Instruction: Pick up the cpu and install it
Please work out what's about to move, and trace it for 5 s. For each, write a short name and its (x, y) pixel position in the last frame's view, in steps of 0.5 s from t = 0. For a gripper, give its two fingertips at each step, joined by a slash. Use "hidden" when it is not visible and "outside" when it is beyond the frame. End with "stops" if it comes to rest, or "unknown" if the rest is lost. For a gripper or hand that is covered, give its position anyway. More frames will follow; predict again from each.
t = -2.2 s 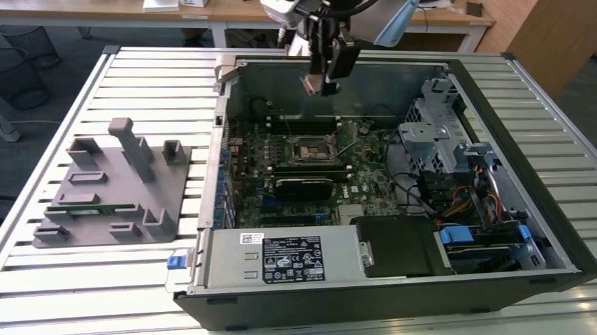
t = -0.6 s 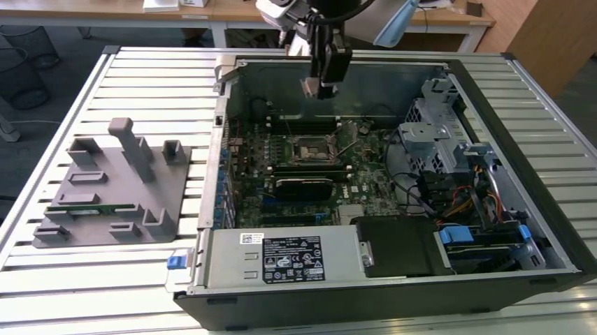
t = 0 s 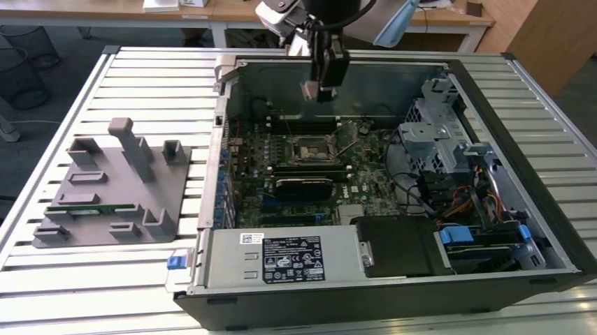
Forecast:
silver CPU chip: (319, 90) (319, 94) (318, 96) (318, 99) (318, 102) (317, 104) (317, 108) (316, 111) (316, 115) (316, 117) (316, 121)
gripper: (322, 107)/(316, 89) (321, 110)/(316, 93) (320, 114)/(316, 96) (320, 116)/(317, 99) (319, 118)/(316, 101) (319, 120)/(315, 103) (318, 123)/(315, 106) (318, 127)/(314, 110) (318, 130)/(314, 114) (318, 133)/(315, 116) (317, 136)/(314, 119)

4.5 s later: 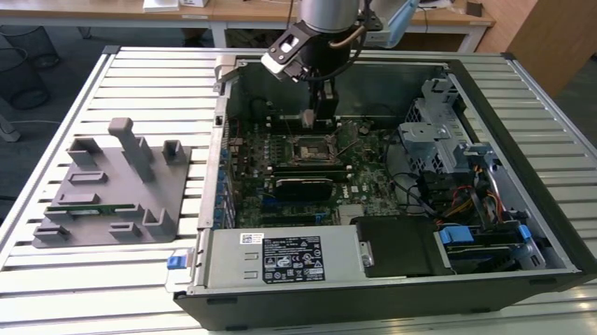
silver CPU chip: (316, 117) (316, 121) (316, 124) (317, 126) (317, 129) (317, 132) (316, 135) (315, 139) (315, 141) stops
gripper: (318, 133)/(315, 116) (317, 136)/(314, 119) (317, 139)/(314, 123) (316, 142)/(314, 126) (317, 143)/(315, 127) (317, 147)/(314, 130) (316, 150)/(314, 134) (315, 153)/(313, 137) (314, 156)/(312, 139) stops

